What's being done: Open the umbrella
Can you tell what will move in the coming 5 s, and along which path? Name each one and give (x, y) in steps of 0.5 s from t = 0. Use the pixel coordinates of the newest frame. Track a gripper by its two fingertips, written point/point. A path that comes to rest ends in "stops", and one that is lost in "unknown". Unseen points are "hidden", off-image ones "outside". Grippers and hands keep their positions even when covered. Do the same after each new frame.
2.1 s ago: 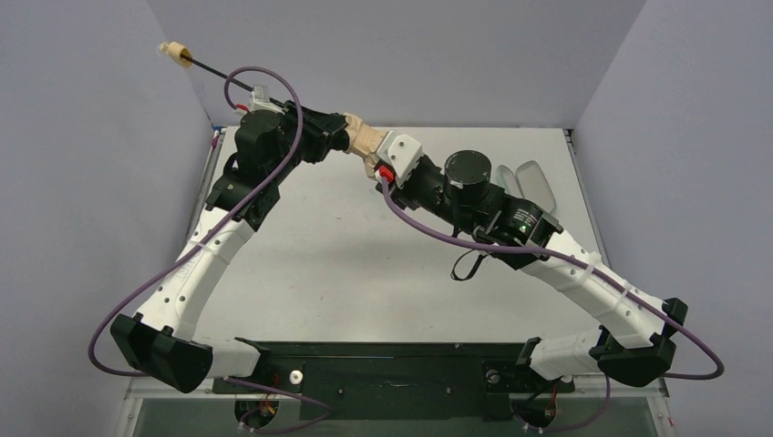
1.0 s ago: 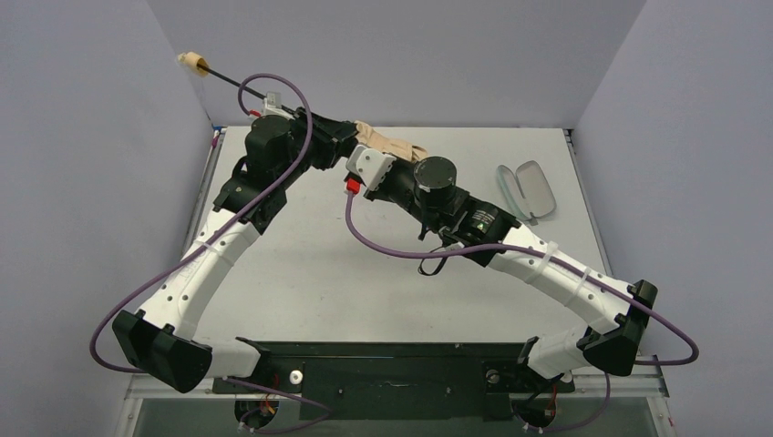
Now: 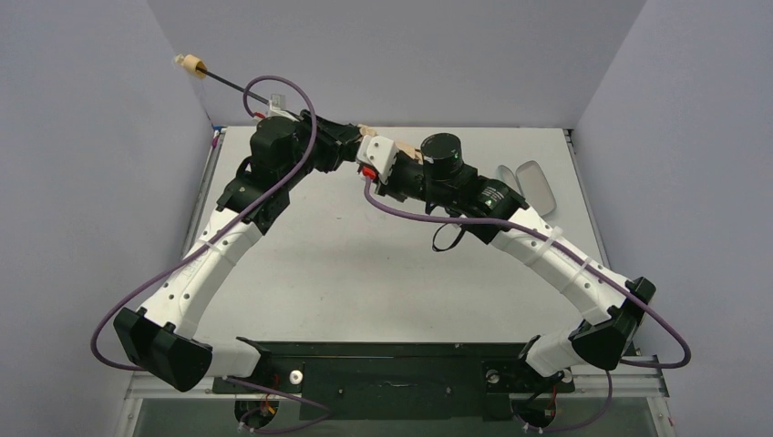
beige umbrella with black lining: (345, 133) (350, 138) (350, 138) (351, 138) (352, 137) (353, 136) (352, 137) (351, 143) (351, 147) (349, 153) (349, 157)
robot's left gripper: (357, 138)/(361, 131) (361, 135)/(364, 127) (361, 135)/(364, 127) (363, 136)/(366, 128) (363, 135)/(365, 128) (364, 133)/(366, 125) (363, 132)/(366, 124) (361, 139)/(363, 132) (360, 143)/(363, 136) (359, 151)/(362, 144) (358, 154)/(361, 147)
robot's right gripper: (364, 174)/(364, 174) (365, 206)/(365, 206) (384, 180)/(397, 157) (372, 173)/(378, 163) (371, 173)/(374, 167) (371, 170)/(375, 161) (372, 167)/(376, 160) (371, 173)/(373, 168) (376, 183)/(379, 177) (377, 196)/(381, 186) (369, 198)/(372, 191)

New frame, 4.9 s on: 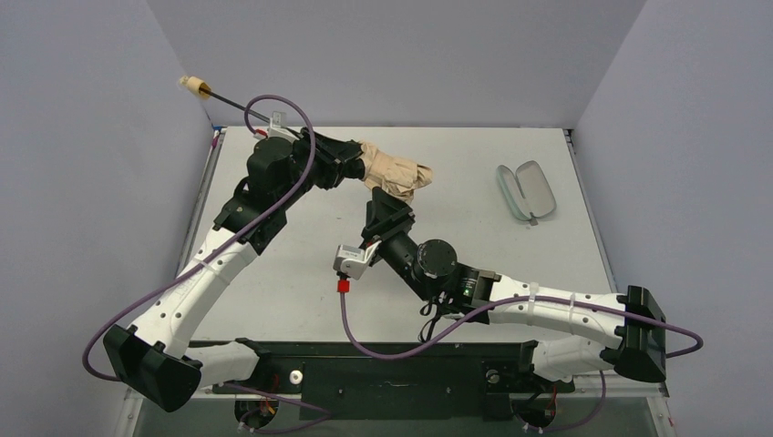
robot's left gripper: (359, 154)/(362, 147) (357, 155)/(360, 148) (357, 156)/(360, 149) (358, 164)/(362, 157) (362, 174)/(367, 167) (364, 159)/(367, 153) (364, 154)/(366, 148) (366, 156)/(369, 149) (366, 155)/(368, 148) (363, 154)/(366, 147) (360, 159)/(363, 152)
robot's right gripper: (368, 201)/(372, 191) (372, 193)/(375, 186) (372, 186)/(372, 186) (369, 198)/(369, 198) (371, 217)/(371, 217) (384, 246)/(383, 243) (378, 213)/(384, 201) (372, 201)/(377, 191) (375, 182)/(376, 180) (373, 181)/(373, 181) (368, 190)/(368, 190)

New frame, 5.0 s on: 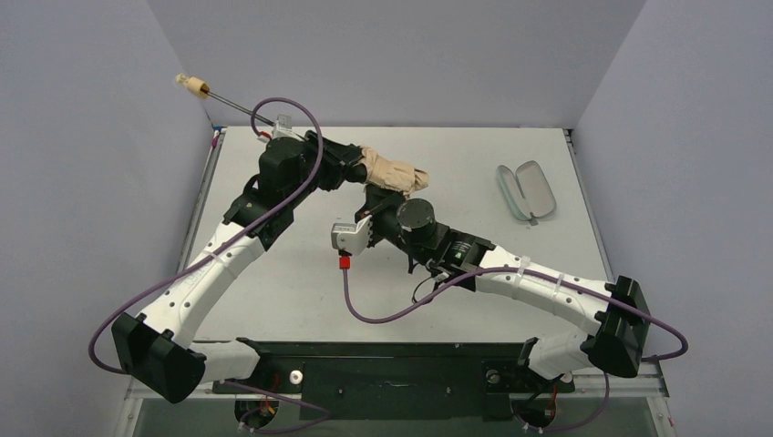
beige umbrella with black lining: (347, 159) (359, 161) (358, 155) (371, 188) (384, 199) (391, 204) (411, 191) (430, 174) (451, 160) (437, 175) (437, 174)
robot's left gripper: (359, 158)/(363, 152) (370, 163)/(373, 156) (369, 154)/(373, 150) (384, 189)/(388, 196) (398, 213)/(398, 222) (403, 217)/(403, 226) (386, 178)/(393, 210) (311, 136)/(340, 150) (306, 141)/(335, 151) (307, 141)/(335, 150) (314, 147)/(340, 155)
robot's right gripper: (368, 188)/(368, 188) (384, 219)/(383, 214) (395, 240)/(400, 216) (427, 172)/(454, 148) (381, 182)/(395, 161) (370, 185)/(374, 176) (383, 163)/(384, 162) (429, 125)/(430, 124) (463, 107)/(464, 106) (451, 113)/(452, 113) (441, 113)/(442, 112)

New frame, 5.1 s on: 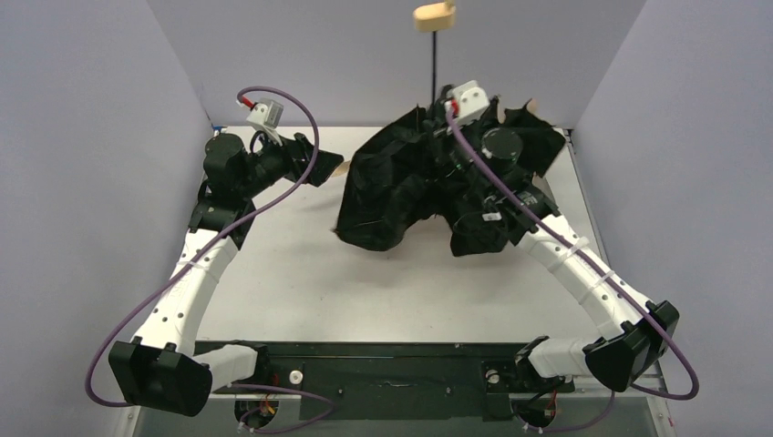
beige umbrella with black lining: (437, 174) (393, 195) (387, 196) (396, 204) (402, 208) (405, 210) (418, 211) (409, 221) (404, 221) (394, 226) (397, 229)
robot's left gripper: (316, 147)/(341, 155) (318, 150)/(344, 158) (318, 150)/(343, 159) (324, 151)/(348, 168) (360, 163)/(380, 187) (357, 197)/(378, 217) (336, 214)/(359, 234) (349, 146)/(367, 180) (408, 192)/(410, 198) (426, 239)/(427, 244) (414, 245)/(414, 253)
robot's right gripper: (426, 121)/(427, 120) (417, 123)/(418, 123) (408, 128)/(409, 127) (411, 129)/(412, 129) (395, 138)/(396, 137) (398, 134)/(399, 133) (421, 121)/(422, 120) (406, 140)/(408, 139) (398, 139)/(398, 138) (393, 134)/(394, 133) (396, 126)/(397, 126)

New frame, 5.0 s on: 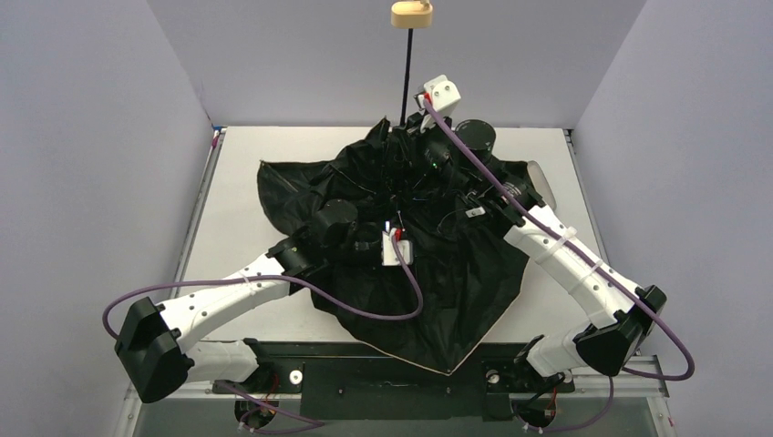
beige umbrella with black lining: (396, 229) (412, 223) (414, 224) (408, 229) (401, 234) (400, 242) (414, 239) (440, 208) (419, 198) (382, 219) (378, 225)
robot's left gripper: (413, 245)/(414, 253) (390, 177)/(403, 201) (358, 205)/(372, 220) (320, 190)/(342, 208) (364, 147)/(372, 151) (360, 174)/(370, 168) (331, 180)/(347, 173) (270, 133)/(297, 128) (326, 143)/(349, 160) (381, 152)/(391, 169) (394, 152)/(396, 155)
robot's right gripper: (397, 126)/(398, 125) (407, 127)/(408, 126) (413, 128)/(414, 127) (416, 137)/(417, 136) (394, 152)/(395, 151) (383, 167)/(384, 166) (388, 171)/(389, 170) (397, 138)/(398, 138) (398, 121)/(399, 121) (386, 127)/(387, 126) (384, 134)/(385, 133)

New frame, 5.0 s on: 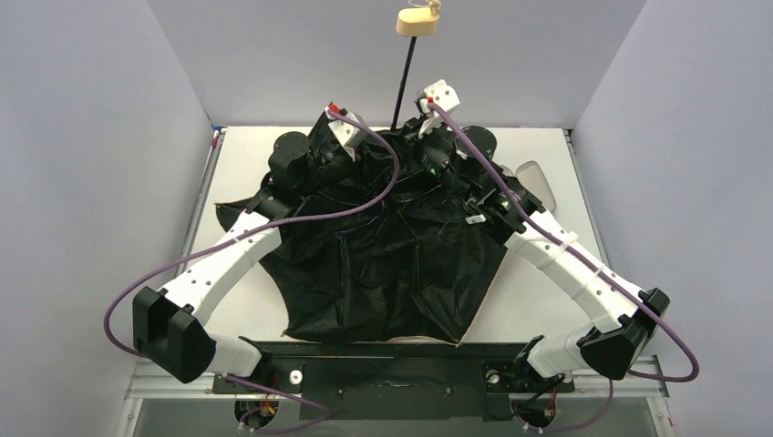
beige umbrella with black lining: (378, 226) (372, 219) (373, 203) (364, 187) (292, 142) (251, 96) (271, 107) (280, 113) (278, 116) (287, 113) (303, 112)
robot's left gripper: (393, 151)/(397, 156) (393, 165)/(395, 168) (396, 166)/(399, 170) (398, 162)/(398, 163) (354, 116)/(355, 117) (337, 94)/(337, 95) (335, 112)/(335, 113) (345, 130)/(345, 131) (340, 125)/(340, 126) (340, 122)/(340, 123) (350, 122)/(349, 123)
robot's right gripper: (384, 134)/(385, 133) (390, 145)/(391, 144) (396, 140)/(397, 139) (399, 138)/(400, 137) (433, 191)/(460, 172) (481, 165)/(513, 160) (460, 183)/(482, 173) (414, 230)/(429, 221) (404, 259)/(405, 258) (415, 263)/(415, 263) (422, 263)/(423, 262)

